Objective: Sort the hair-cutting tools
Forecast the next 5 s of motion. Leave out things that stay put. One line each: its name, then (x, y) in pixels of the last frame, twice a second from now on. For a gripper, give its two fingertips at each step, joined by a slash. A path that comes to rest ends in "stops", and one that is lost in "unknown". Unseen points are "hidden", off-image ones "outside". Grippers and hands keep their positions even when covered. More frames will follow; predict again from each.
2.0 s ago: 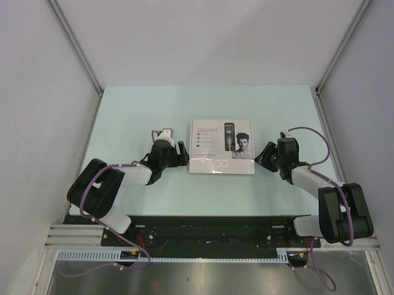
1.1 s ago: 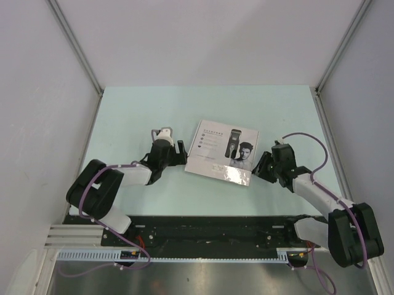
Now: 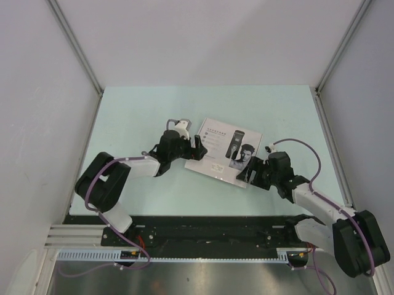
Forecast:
white hair clipper box: (223, 153) (223, 153) (224, 153) (227, 153) (229, 153) (230, 153) (232, 152) (234, 150) (235, 149) (232, 147) (220, 151)
robot's left gripper: (191, 147)/(207, 150) (193, 147)/(206, 151) (194, 146)/(206, 149) (197, 148)/(209, 151) (198, 149)/(211, 152) (198, 149)/(211, 152) (196, 150)/(209, 154) (186, 146)/(202, 148) (193, 142)/(209, 145) (204, 138)/(217, 141) (192, 145)/(204, 147)
robot's right gripper: (237, 177)/(250, 182) (236, 177)/(245, 182) (237, 177)/(242, 182) (239, 174)/(248, 181) (245, 174)/(258, 179) (246, 176)/(258, 179) (248, 181)/(259, 184) (259, 176)/(267, 181) (258, 162)/(273, 172) (249, 149)/(263, 157) (237, 152)/(251, 156)

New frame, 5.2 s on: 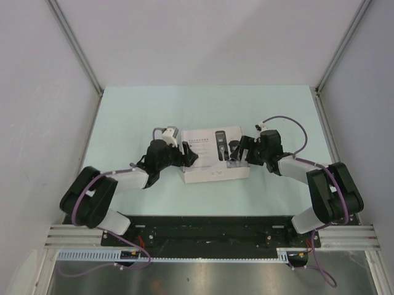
white hair clipper box: (215, 155) (213, 160) (213, 160) (213, 160) (213, 160) (213, 160) (213, 160) (215, 162) (221, 167) stops
robot's left gripper: (184, 153)/(198, 156) (181, 172)/(197, 178) (177, 180)/(193, 185) (183, 181)/(198, 187) (179, 178)/(196, 183) (182, 178)/(198, 185) (186, 180)/(198, 187) (187, 181)/(200, 187) (196, 190)/(206, 195) (195, 185)/(207, 190) (179, 162)/(196, 164)
robot's right gripper: (231, 155)/(245, 159) (230, 159)/(246, 161) (230, 159)/(246, 161) (230, 159)/(246, 162) (231, 159)/(246, 162) (231, 159)/(246, 162) (231, 159)/(245, 162) (230, 158)/(245, 161) (241, 159)/(259, 163) (252, 170)/(270, 178) (238, 185)/(252, 193)

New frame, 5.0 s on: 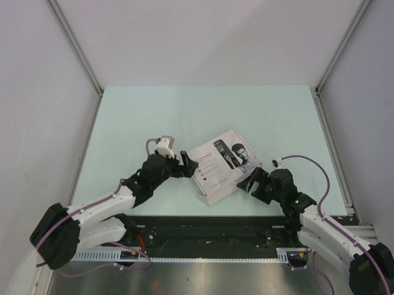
white hair clipper box: (221, 167) (220, 164) (217, 158) (215, 154) stops
robot's left gripper: (179, 160)/(196, 162) (182, 134)/(200, 135) (184, 135)/(200, 136) (187, 139)/(202, 140) (182, 146)/(198, 147) (181, 146)/(197, 148) (181, 146)/(197, 148) (181, 147)/(197, 149) (181, 146)/(197, 148) (170, 151)/(187, 150) (173, 169)/(183, 166)
robot's right gripper: (238, 185)/(251, 193) (234, 179)/(245, 188) (233, 166)/(244, 175) (232, 158)/(243, 166) (228, 161)/(234, 170) (227, 158)/(234, 169) (227, 157)/(233, 167) (230, 160)/(238, 168) (230, 157)/(240, 165) (254, 122)/(265, 131) (248, 130)/(251, 131)

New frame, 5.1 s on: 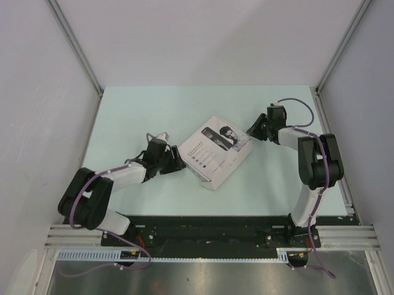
white hair clipper box: (215, 152) (211, 148) (207, 149) (207, 149) (208, 146) (211, 139) stops
robot's left gripper: (174, 169)/(185, 166) (163, 154)/(179, 150) (160, 142)/(177, 138) (170, 149)/(186, 148) (179, 150)/(190, 149) (181, 149)/(196, 150) (175, 149)/(191, 150) (178, 152)/(192, 153) stops
robot's right gripper: (247, 132)/(250, 134) (242, 140)/(245, 141) (241, 156)/(252, 159) (232, 165)/(248, 169) (230, 155)/(239, 158) (230, 141)/(245, 145) (231, 147)/(246, 151) (231, 149)/(245, 154) (230, 153)/(243, 159) (231, 161)/(243, 167) (231, 155)/(243, 162)

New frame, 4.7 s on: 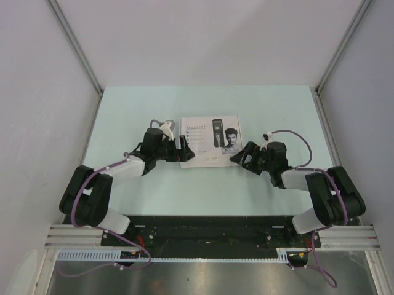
white hair clipper box: (211, 142) (210, 140) (210, 140) (210, 140) (210, 140) (209, 140) (208, 138) (206, 135) stops
robot's left gripper: (179, 154)/(194, 155) (179, 152)/(194, 152) (179, 149)/(193, 149) (178, 151)/(192, 151) (178, 151)/(192, 151) (178, 151)/(191, 150) (177, 150)/(190, 149) (174, 148)/(189, 148) (168, 139)/(185, 139) (169, 145)/(186, 144) (173, 148)/(189, 147)
robot's right gripper: (231, 158)/(243, 165) (232, 154)/(242, 161) (234, 147)/(244, 154) (236, 155)/(248, 165) (233, 148)/(243, 157) (232, 149)/(240, 158) (235, 145)/(240, 155) (237, 141)/(240, 153) (243, 135)/(253, 147) (236, 138)/(251, 144) (227, 139)/(240, 144)

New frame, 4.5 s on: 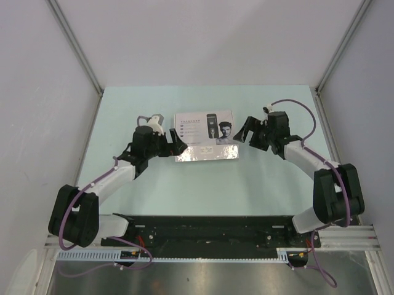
white hair clipper box: (206, 136) (205, 136) (205, 136) (205, 135) (202, 135) (199, 135) (197, 135) (197, 135) stops
robot's left gripper: (170, 146)/(186, 145) (173, 148)/(189, 147) (174, 146)/(190, 146) (175, 144)/(187, 143) (171, 142)/(188, 142) (162, 137)/(180, 137) (160, 144)/(179, 143) (164, 150)/(178, 149) (167, 149)/(180, 148) (170, 149)/(183, 148) (165, 148)/(182, 147)
robot's right gripper: (235, 138)/(250, 144) (226, 139)/(240, 143) (224, 140)/(237, 144) (226, 134)/(235, 139) (225, 134)/(233, 139) (226, 133)/(230, 136) (227, 136)/(228, 137) (228, 135)/(228, 135) (222, 131)/(231, 139) (223, 140)/(233, 145) (225, 142)/(240, 146)

